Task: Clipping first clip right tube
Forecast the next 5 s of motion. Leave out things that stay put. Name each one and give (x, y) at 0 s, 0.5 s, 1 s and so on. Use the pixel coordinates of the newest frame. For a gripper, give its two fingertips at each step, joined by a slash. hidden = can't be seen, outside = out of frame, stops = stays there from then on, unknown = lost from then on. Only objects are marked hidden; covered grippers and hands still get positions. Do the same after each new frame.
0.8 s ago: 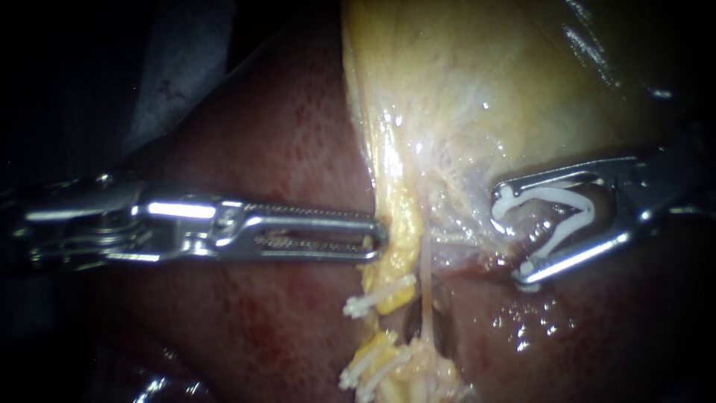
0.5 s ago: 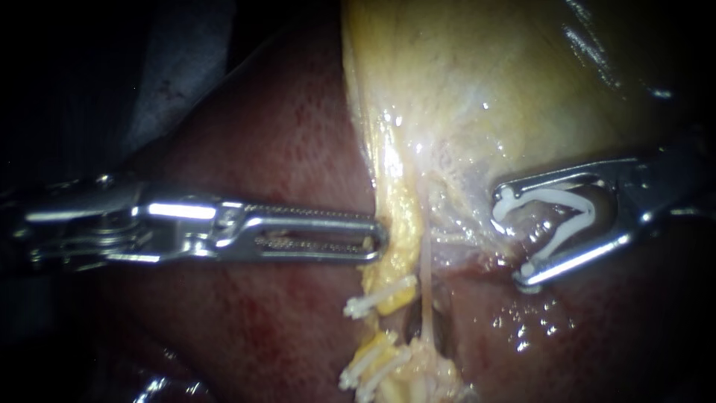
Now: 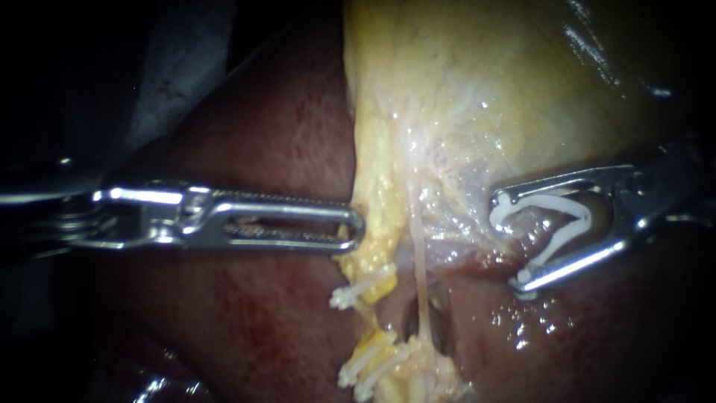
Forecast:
white surgical clip: (546, 226) (527, 250) (507, 274) (488, 298) (474, 301) (463, 303) (454, 307) (434, 310) (430, 311) stops
left gripper: (360, 222)/(362, 231) (351, 217)/(354, 226) (342, 213)/(345, 222) (333, 208)/(337, 218) stops
right gripper: (492, 197)/(514, 291) (475, 220)/(492, 312) (458, 243)/(471, 332) (441, 265)/(450, 353) (430, 272)/(441, 354) (421, 278)/(430, 355) (415, 280)/(422, 356) (395, 286)/(401, 360) (391, 289)/(397, 360) (389, 298)/(393, 354) (385, 311)/(388, 340)

